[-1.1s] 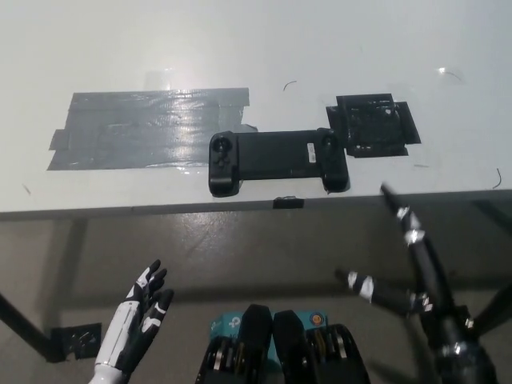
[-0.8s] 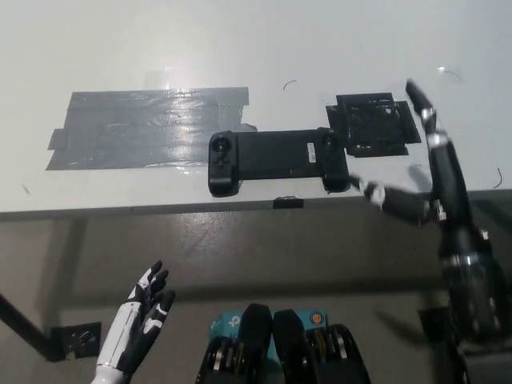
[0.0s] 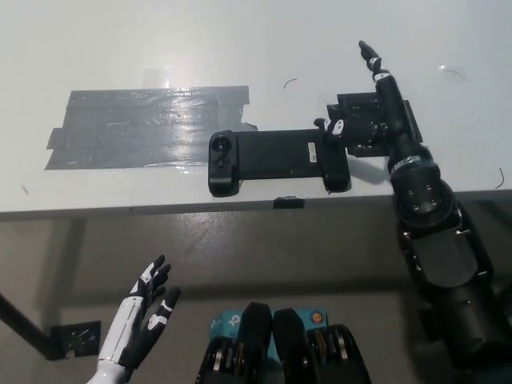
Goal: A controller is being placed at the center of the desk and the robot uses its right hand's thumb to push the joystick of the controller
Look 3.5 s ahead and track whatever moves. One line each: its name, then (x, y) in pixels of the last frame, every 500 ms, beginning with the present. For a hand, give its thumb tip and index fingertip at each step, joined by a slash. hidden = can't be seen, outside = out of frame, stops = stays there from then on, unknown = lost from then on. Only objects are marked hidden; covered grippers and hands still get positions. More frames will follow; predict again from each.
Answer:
left robot hand: (177, 289)/(162, 256) (182, 288)/(163, 253) (183, 285)/(162, 249) (178, 280)/(160, 246) (174, 276)/(159, 243) (174, 273)/(159, 240) stops
right robot hand: (315, 122)/(361, 42) (309, 148)/(355, 93) (315, 141)/(362, 81) (323, 131)/(370, 82) (332, 117)/(371, 69) (320, 79)/(381, 6) (330, 197)/(388, 113) (336, 293)/(380, 209)

